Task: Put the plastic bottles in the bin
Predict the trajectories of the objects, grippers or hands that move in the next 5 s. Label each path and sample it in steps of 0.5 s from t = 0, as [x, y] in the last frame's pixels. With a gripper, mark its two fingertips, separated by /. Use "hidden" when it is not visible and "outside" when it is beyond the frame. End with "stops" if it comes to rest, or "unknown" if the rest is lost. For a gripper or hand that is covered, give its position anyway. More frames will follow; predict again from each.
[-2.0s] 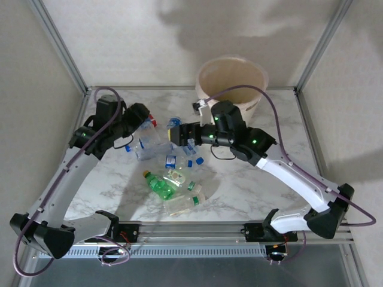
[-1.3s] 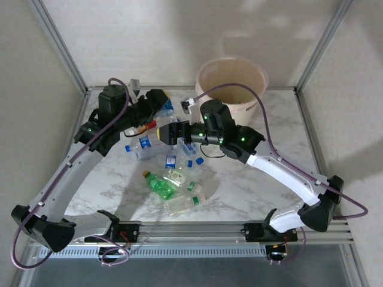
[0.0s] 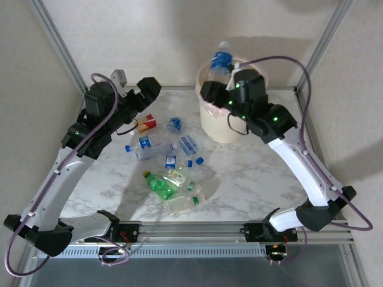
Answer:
white-capped bottle with blue label: [219, 69] [238, 63] [230, 103] [229, 103] [228, 103] [227, 103] [227, 103] [227, 103] [227, 103] [227, 103] hidden
clear bottle with green neck band: [183, 204] [183, 204] [183, 204] [183, 204] [183, 204] [183, 204] [183, 205] [182, 206] [181, 208] hidden [223, 87]
robot's left gripper: [144, 97]/[158, 83] [134, 111]/[152, 98] [132, 114]/[151, 102] [137, 129]/[154, 119] [138, 135]/[153, 124] [137, 144]/[152, 133] [135, 146]/[149, 134] stops
robot's right gripper: [204, 87]/[217, 91] [223, 79]/[237, 84] [221, 76]/[240, 84] [181, 128]/[201, 124] [174, 176]/[191, 168] [170, 210]/[184, 193] [171, 215]/[184, 195] [174, 216]/[185, 198] [178, 214]/[186, 202] [176, 203]/[185, 192] [197, 122]/[212, 118]

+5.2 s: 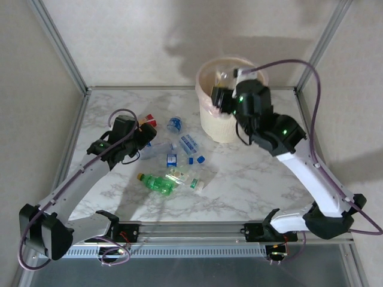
clear bottle with green neck band: [223, 87] [235, 67] [232, 101] hidden hidden [232, 102] stops
robot's left gripper: [138, 144]/[151, 131] [142, 139]/[156, 127] [144, 135]/[159, 124] [143, 141]/[157, 130] [132, 178]/[144, 168] [136, 181]/[146, 169] [138, 178]/[149, 165] [136, 179]/[145, 167] [138, 180]/[145, 171] [138, 182]/[144, 174] [138, 179]/[142, 174]
robot's right gripper: [217, 88]/[233, 89] [232, 57]/[246, 61] [235, 61]/[256, 67] [194, 109]/[215, 106] [179, 140]/[198, 134] [173, 145]/[192, 139] [174, 144]/[194, 138] [175, 145]/[195, 139] [177, 145]/[197, 139] stops

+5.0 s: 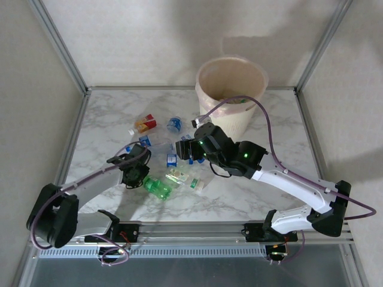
green bottle with yellow cap: [155, 186] [160, 139] [171, 120] [177, 114] [182, 111] [197, 93] [213, 75] [235, 57] [239, 74] [224, 100] [226, 99]
robot's left gripper: [138, 179]/[142, 173] [147, 127]/[151, 121] [163, 105]/[167, 100] [171, 100]/[174, 95] [174, 101]/[176, 96] [174, 97]/[176, 92] [168, 99]/[175, 83] [148, 98]/[160, 83] [141, 105]/[154, 89] [140, 113]/[156, 101] [142, 126]/[157, 116]
robot's right gripper: [180, 145]/[200, 140] [170, 135]/[192, 130] [178, 128]/[196, 127] [180, 131]/[196, 132] [176, 132]/[190, 132] [178, 132]/[188, 132] [184, 124]/[195, 125] [227, 69]/[239, 75] [233, 80]/[251, 87] [229, 81]/[248, 87] [188, 139]/[208, 135]

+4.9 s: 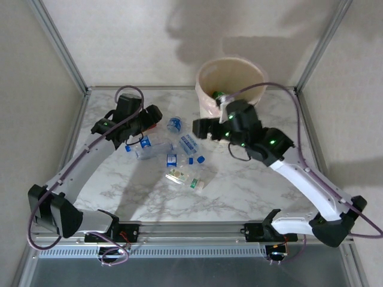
clear bottle with fruit label: [184, 179] [184, 179] [184, 179] [184, 179] [184, 179] [183, 177] [173, 161] [175, 130] [173, 124] [173, 121] [174, 117]
robot's left gripper: [142, 124]/[157, 114] [144, 132]/[158, 122] [146, 135]/[159, 125] [144, 137]/[157, 126] [145, 137]/[157, 126] [144, 138]/[156, 127] [144, 136]/[157, 123] [160, 114]/[168, 103] [166, 112]/[175, 105] [170, 111]/[176, 106] [171, 105]/[175, 101]
robot's right gripper: [195, 124]/[215, 122] [182, 177]/[201, 168] [177, 184]/[194, 172] [181, 189]/[197, 176] [186, 194]/[200, 183] [186, 194]/[192, 189] [179, 184]/[186, 179] [176, 143]/[185, 139] [172, 140]/[181, 136] [169, 139]/[178, 135] [167, 139]/[185, 131]

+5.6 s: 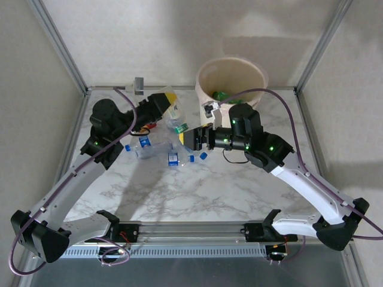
clear bottle with fruit label: [175, 112] [174, 111] [179, 101] [201, 100] [224, 98] [238, 98] stops
robot's left gripper: [174, 101]/[176, 97] [175, 100]/[175, 96] [168, 99]/[172, 91] [149, 99]/[161, 88] [141, 105]/[156, 93] [146, 113]/[161, 104] [157, 119]/[172, 111] [163, 111]/[180, 108] [166, 118]/[183, 117] [170, 125]/[186, 124] [172, 125]/[185, 125]
robot's right gripper: [180, 137]/[191, 133] [178, 136]/[183, 134] [183, 127]/[188, 126] [225, 82]/[233, 85] [238, 83]/[252, 87] [210, 95]/[226, 96] [200, 135]/[216, 132] [195, 137]/[212, 136] [190, 128]/[210, 126] [192, 128]/[212, 127] [196, 129]/[214, 129]

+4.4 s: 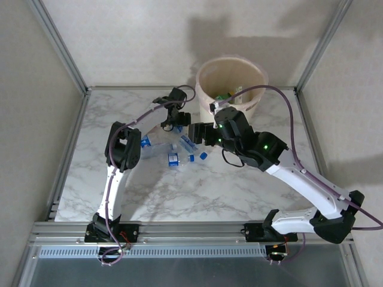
white-capped bottle with blue label: [176, 129] [176, 128] [175, 123] [173, 105] [175, 97] [177, 88] [182, 80] [203, 73] [224, 65] [224, 75] [214, 93]
robot's left gripper: [170, 124]/[187, 123] [172, 125]/[185, 125] [171, 121]/[183, 120] [167, 101]/[179, 96] [173, 88]/[179, 78] [179, 82]/[179, 71] [180, 79]/[178, 68] [175, 75]/[176, 57] [129, 76]/[143, 59] [124, 107]/[140, 92] [132, 118]/[152, 112]
robot's right gripper: [192, 128]/[212, 126] [195, 129]/[213, 129] [195, 128]/[213, 127] [182, 121]/[200, 119] [180, 108]/[197, 109] [172, 101]/[187, 102] [170, 101]/[178, 101] [175, 99]/[183, 100] [219, 70]/[230, 75] [219, 75]/[237, 81] [221, 76]/[241, 82]

